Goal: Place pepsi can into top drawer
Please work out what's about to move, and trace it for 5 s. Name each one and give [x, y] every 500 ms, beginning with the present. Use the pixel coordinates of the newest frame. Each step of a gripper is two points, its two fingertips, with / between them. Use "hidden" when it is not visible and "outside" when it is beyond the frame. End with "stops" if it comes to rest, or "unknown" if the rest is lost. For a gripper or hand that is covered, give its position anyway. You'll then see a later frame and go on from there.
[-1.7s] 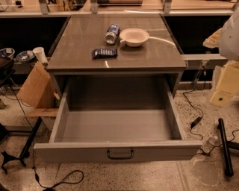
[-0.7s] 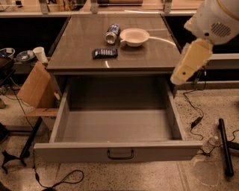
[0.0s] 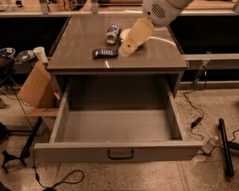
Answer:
robot gripper with yellow fingers: [123, 54]/[146, 13] [122, 53]/[145, 13] [114, 49]/[138, 13] [104, 44]/[128, 14] [100, 41]/[121, 16] [97, 40]/[118, 17] [90, 38]/[114, 18] [85, 37]/[111, 20] [84, 36]/[111, 19] [85, 34]/[113, 21] [85, 32]/[115, 22]

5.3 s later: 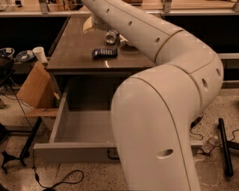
white paper bowl: [134, 37] [134, 37] hidden hidden hidden [134, 37] [134, 37] [134, 36] [132, 35] [130, 33] hidden
robot gripper with yellow fingers: [84, 32]/[115, 23] [84, 32]/[118, 25] [85, 31]/[121, 27] [87, 29]/[123, 29] [89, 31]/[125, 32] [91, 34]/[126, 36] [91, 38]/[127, 40] [92, 39]/[125, 40] [98, 37]/[122, 39] [103, 36]/[120, 38] [107, 33]/[121, 35]

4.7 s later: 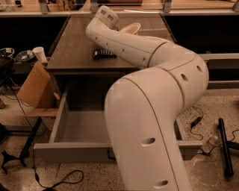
blue pepsi can: [112, 34] [115, 31] [119, 28] [121, 26] hidden hidden hidden [123, 29] [129, 34] [133, 37] [134, 38]
white paper bowl: [129, 33] hidden hidden hidden hidden [133, 38] stops
robot gripper with yellow fingers: [105, 35]/[119, 37] [108, 32]/[122, 34] [111, 28]/[125, 31] [114, 26]/[128, 28] [115, 25]/[128, 25] [116, 25]/[129, 23] [114, 26]/[125, 21] [115, 32]/[124, 25] [122, 37]/[129, 30] [127, 38]/[132, 32] [128, 39]/[133, 33]

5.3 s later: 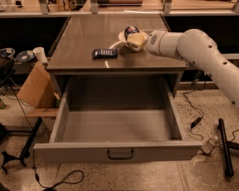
blue pepsi can: [133, 38] [135, 37] [136, 36] [138, 45] [137, 64] [134, 82] [130, 98] [130, 111] [131, 119] [133, 118] [137, 122]
robot gripper with yellow fingers: [128, 40]/[132, 34] [130, 39]/[134, 34] [132, 39]/[136, 34] [134, 49]/[137, 43] [135, 69]/[137, 63] [133, 87]/[136, 79] [128, 102]/[131, 95] [127, 114]/[130, 106] [127, 121]/[130, 113] [129, 120]/[132, 113] [128, 115]/[133, 108]

